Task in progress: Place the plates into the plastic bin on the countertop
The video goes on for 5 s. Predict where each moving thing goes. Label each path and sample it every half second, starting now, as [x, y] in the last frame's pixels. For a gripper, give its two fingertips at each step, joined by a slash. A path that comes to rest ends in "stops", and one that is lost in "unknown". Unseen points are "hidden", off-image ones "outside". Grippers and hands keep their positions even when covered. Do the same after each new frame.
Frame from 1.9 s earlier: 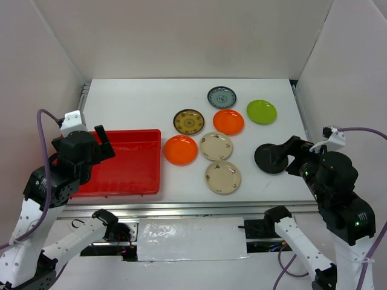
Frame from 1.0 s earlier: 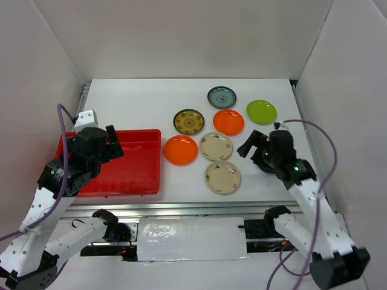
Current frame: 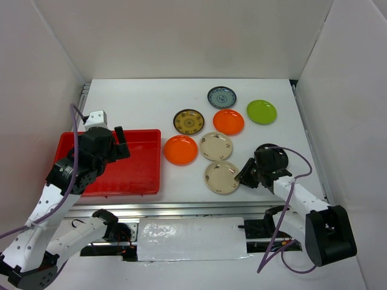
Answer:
cream floral plate: [223, 177] [220, 173] [205, 151] [142, 149] [135, 159] stops
cream floral plate: [216, 146] [215, 143] [215, 143] [215, 143] [215, 143] [215, 143] [215, 143] [214, 143] [190, 142] [158, 143] [136, 149]
robot's left gripper: [101, 150]/[125, 145] [100, 150]/[124, 145] [91, 148]/[116, 140] [83, 142]/[107, 132] [89, 149]/[113, 139] [104, 148]/[127, 142] [118, 147]/[140, 144] [117, 149]/[139, 146] [115, 151]/[138, 148] [100, 147]/[123, 139] [96, 151]/[119, 143]
robot's right gripper: [235, 178]/[240, 181] [235, 178]/[235, 178] [223, 153]/[223, 153] [154, 143]/[154, 143] [136, 148]/[152, 150] [190, 127]/[207, 133] [226, 149]/[240, 159] [224, 145]/[229, 149] [233, 148]/[233, 148] [174, 143]/[174, 143] [147, 148]/[147, 148]

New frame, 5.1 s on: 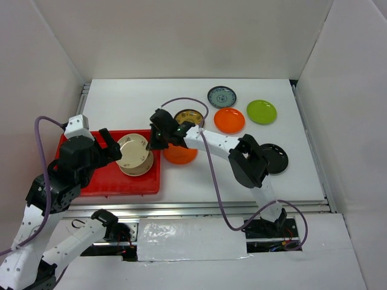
cream floral plate: [132, 150] [135, 160] stops
orange plate: [180, 150] [180, 150] [180, 150] [180, 150] [181, 149] [176, 144] [140, 148] [137, 158] stops
robot's left gripper: [95, 151]/[119, 144] [95, 152]/[119, 145] [100, 152]/[123, 146] [106, 155]/[128, 151] [109, 155]/[132, 150] [103, 154]/[125, 148] [98, 154]/[120, 147] [101, 155]/[123, 148] [122, 148]/[143, 145] [167, 138]/[186, 137] [171, 134]/[190, 134]
robot's right gripper: [148, 148]/[148, 148] [138, 145]/[157, 147] [192, 144]/[210, 149] [192, 152]/[202, 155] [197, 153]/[197, 153] [195, 142]/[195, 142] [155, 149]/[155, 149] [139, 148]/[157, 150] [233, 131]/[247, 143] [278, 162]/[284, 181] [272, 169]/[277, 186]

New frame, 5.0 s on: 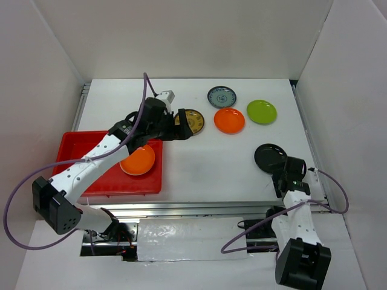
black plate: [271, 158] [271, 158] [240, 137] [188, 135] [141, 154] [138, 158] stops
robot's left gripper: [173, 134]/[191, 133] [154, 133]/[174, 133] [126, 140]/[148, 137] [99, 139]/[122, 131] [98, 142]/[122, 134] [109, 142]/[132, 137] [190, 125]/[207, 124] [214, 126]/[230, 120] [215, 136]/[229, 129] [218, 132]/[229, 126] [219, 130]/[223, 128]
robot's right gripper: [272, 169]/[276, 187] [273, 169]/[274, 174] [268, 161]/[268, 161] [177, 126]/[177, 126] [154, 149]/[159, 150] [174, 133]/[190, 140] [261, 126]/[274, 140] [257, 139]/[270, 152] [253, 139]/[264, 150] [249, 142]/[258, 151] [247, 144]/[256, 152]

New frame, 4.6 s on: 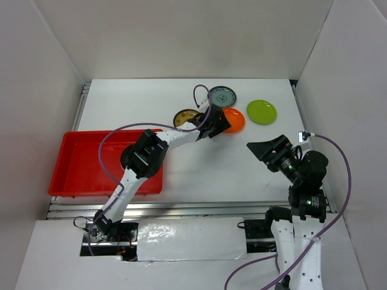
orange plate: [229, 120] [229, 118] [229, 115] [211, 111] [136, 123] [129, 147] [133, 155] stops
yellow patterned plate: [189, 121] [189, 121] [189, 121] [189, 121] [189, 121] [189, 121] [189, 121] [188, 121] [187, 121] [181, 108] [146, 139]
robot's left gripper: [218, 132]/[229, 125] [219, 130]/[222, 128] [216, 130]/[217, 130] [193, 109]/[194, 108] [110, 136]/[111, 135] [115, 154]/[116, 153] [108, 158]/[124, 145] [97, 150]/[118, 140] [96, 151]/[117, 143] [99, 148]/[120, 140] [97, 146]/[118, 138]
robot's right gripper: [249, 143]/[258, 152] [248, 143]/[256, 151] [248, 142]/[257, 150] [249, 139]/[258, 147] [248, 134]/[257, 145] [244, 132]/[254, 143] [213, 133]/[226, 142] [193, 125]/[206, 134] [200, 128]/[200, 128] [197, 113]/[197, 113] [157, 143]/[157, 143]

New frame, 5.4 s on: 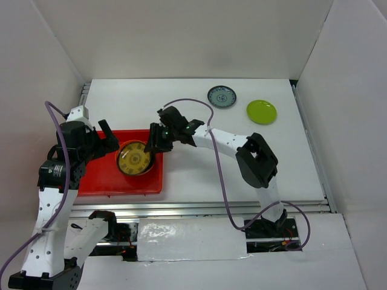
green plate: [262, 112] [262, 112] [262, 112] [262, 112] [261, 111] [257, 99] [191, 100] [136, 145] [137, 155] stops
robot's left gripper: [95, 147]/[117, 139] [95, 148]/[117, 140] [103, 146]/[124, 140] [111, 147]/[132, 143] [111, 147]/[132, 143] [109, 145]/[130, 140] [111, 143]/[132, 138] [111, 143]/[132, 137] [113, 143]/[134, 137] [156, 110]/[173, 104] [197, 108]/[206, 100]
robot's right gripper: [144, 151]/[153, 152] [146, 127]/[163, 130] [255, 106]/[265, 121] [270, 112]/[277, 126] [269, 116]/[272, 122] [269, 120]/[269, 120] [206, 106]/[206, 106] [152, 143]/[152, 143] [147, 140]/[163, 145] [221, 123]/[235, 132] [247, 133]/[258, 144]

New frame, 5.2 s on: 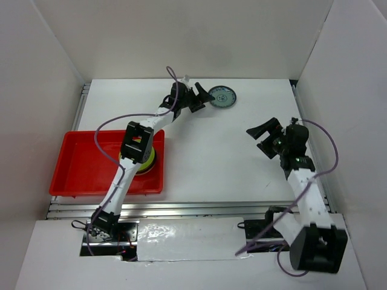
blue patterned plate: [222, 97] [222, 97] [222, 97] [222, 97] [220, 96] [217, 96] [204, 98] [165, 108] [141, 147] [138, 156] [137, 156]
robot's left gripper: [204, 106]/[213, 98] [199, 97]/[216, 92] [123, 114]/[145, 107] [98, 141]/[122, 135] [102, 145]/[126, 141] [99, 145]/[123, 141] [98, 148]/[122, 144] [101, 149]/[124, 145] [102, 150]/[125, 145] [102, 151]/[125, 146] [89, 134]/[114, 127]
robot's right gripper: [248, 131]/[258, 144] [243, 122]/[251, 137] [237, 99]/[243, 114] [232, 96]/[237, 106] [224, 101]/[227, 107] [224, 106]/[224, 106] [216, 104]/[216, 104] [164, 129]/[164, 129] [156, 150]/[156, 150] [141, 141]/[156, 146] [196, 120]/[219, 120]

